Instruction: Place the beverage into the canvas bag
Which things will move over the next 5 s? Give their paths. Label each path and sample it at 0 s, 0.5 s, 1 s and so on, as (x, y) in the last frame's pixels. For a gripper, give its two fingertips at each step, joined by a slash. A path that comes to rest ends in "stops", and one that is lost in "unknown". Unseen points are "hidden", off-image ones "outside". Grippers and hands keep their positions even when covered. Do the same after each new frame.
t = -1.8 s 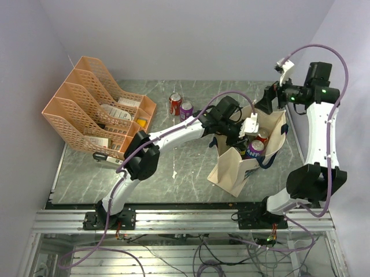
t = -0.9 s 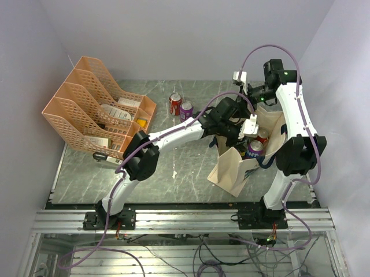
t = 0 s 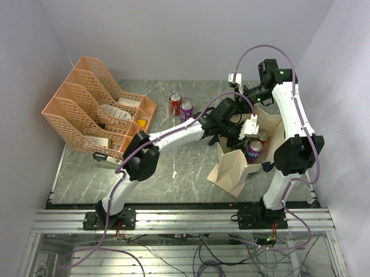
left gripper: (238, 148)/(242, 143) (238, 149)/(242, 144) (238, 148)/(243, 142) (239, 147)/(244, 140) (238, 147)/(246, 137) (238, 147)/(246, 136) (236, 146)/(245, 133) (221, 132)/(233, 124) (195, 106)/(207, 89) (188, 104)/(201, 83) (192, 109)/(204, 89)
right gripper: (239, 113)/(243, 115) (239, 112)/(243, 115) (238, 113)/(243, 116) (238, 112)/(243, 116) (238, 112)/(243, 115) (238, 111)/(244, 115) (238, 105)/(247, 111) (237, 95)/(247, 103) (239, 87)/(251, 98) (247, 85)/(257, 96) (246, 86)/(254, 94)

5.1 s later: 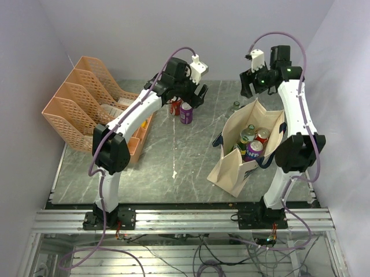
clear glass bottle: (233, 112) (233, 112) (233, 112) (233, 112) (232, 111) (229, 106) (219, 109) (211, 118) (205, 126) (201, 131) (201, 131)
left gripper: (195, 107)/(206, 87) (195, 108)/(207, 87) (196, 108)/(208, 87) (196, 108)/(208, 87) (196, 108)/(208, 87) (196, 107)/(208, 85) (193, 104)/(204, 82) (184, 102)/(195, 79) (175, 100)/(185, 77) (168, 99)/(178, 75) (169, 99)/(178, 75)
right gripper: (241, 92)/(249, 98) (234, 97)/(241, 103) (229, 102)/(235, 107) (230, 103)/(235, 107) (230, 101)/(235, 103) (228, 95)/(233, 97) (219, 99)/(225, 100) (209, 108)/(217, 111) (202, 116)/(210, 121) (197, 122)/(206, 127) (198, 122)/(206, 126)

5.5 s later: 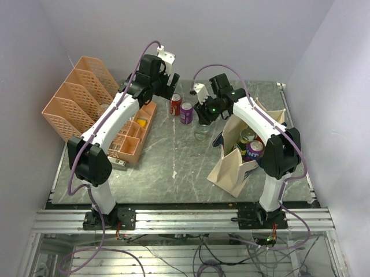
clear glass bottle: (202, 130) (205, 120) (211, 102) (246, 107) (258, 127) (260, 143) (256, 146) (252, 149) hidden hidden hidden
left gripper: (169, 99)/(178, 75) (169, 99)/(179, 76) (171, 100)/(181, 77) (179, 107)/(189, 85) (200, 134)/(211, 120) (224, 163)/(234, 158) (226, 166)/(233, 163) (225, 167)/(229, 165) stops
right gripper: (200, 122)/(206, 124) (205, 111)/(211, 114) (213, 94)/(220, 97) (249, 99)/(256, 106) (260, 116)/(267, 123) (262, 130)/(268, 137) (255, 137)/(261, 143) (249, 144)/(255, 150) (250, 150)/(255, 154) (249, 151)/(255, 156) (246, 153)/(252, 158)

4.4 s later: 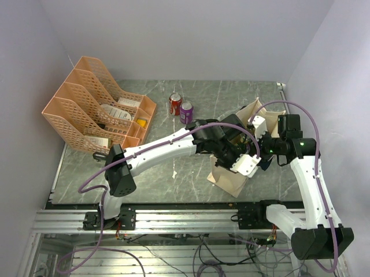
left gripper: (225, 167)/(229, 165) (224, 168)/(228, 166) (224, 168)/(228, 166) (224, 168)/(228, 166) (224, 168)/(228, 166) (225, 169)/(231, 167) (215, 154)/(226, 149) (189, 116)/(204, 104) (175, 100)/(186, 80) (177, 101)/(187, 80) (177, 104)/(187, 85)
right gripper: (249, 151)/(255, 156) (246, 153)/(252, 158) (246, 153)/(251, 158) (246, 152)/(252, 158) (246, 149)/(254, 157) (245, 137)/(256, 147) (242, 116)/(253, 127) (238, 101)/(249, 112) (238, 93)/(249, 105) (246, 90)/(257, 103) (252, 93)/(263, 106)

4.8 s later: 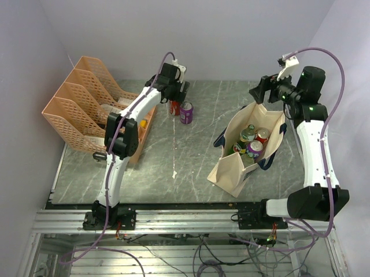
red cola can: (175, 104) (175, 104) (175, 104) (173, 101) (193, 95) (225, 108) (247, 129) (242, 138) (232, 146) (231, 149) (231, 152)
left gripper: (177, 104)/(188, 84) (177, 104)/(186, 87) (177, 104)/(186, 87) (174, 102)/(185, 84) (189, 100)/(199, 82) (219, 113)/(227, 96) (242, 133)/(249, 118) (238, 140)/(248, 127) (230, 147)/(240, 135) (228, 152)/(237, 141) (228, 156)/(236, 146)
right gripper: (249, 91)/(260, 104) (260, 97)/(269, 110) (264, 99)/(273, 112) (263, 98)/(273, 112) (262, 96)/(271, 110) (259, 96)/(269, 109) (259, 97)/(269, 110) (261, 102)/(270, 116) (266, 107)/(274, 121) stops

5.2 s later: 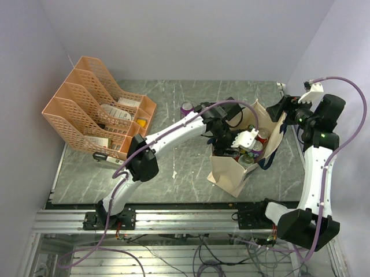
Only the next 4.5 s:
red cola can: (231, 154) (231, 157) (231, 159) hidden hidden hidden (231, 163) hidden hidden hidden
left gripper: (228, 157)/(236, 148) (228, 160)/(236, 150) (228, 162)/(236, 153) (228, 164)/(236, 154) (228, 165)/(236, 156) (227, 165)/(236, 154) (225, 163)/(236, 150) (225, 157)/(238, 143) (215, 130)/(227, 112) (195, 87)/(205, 62)

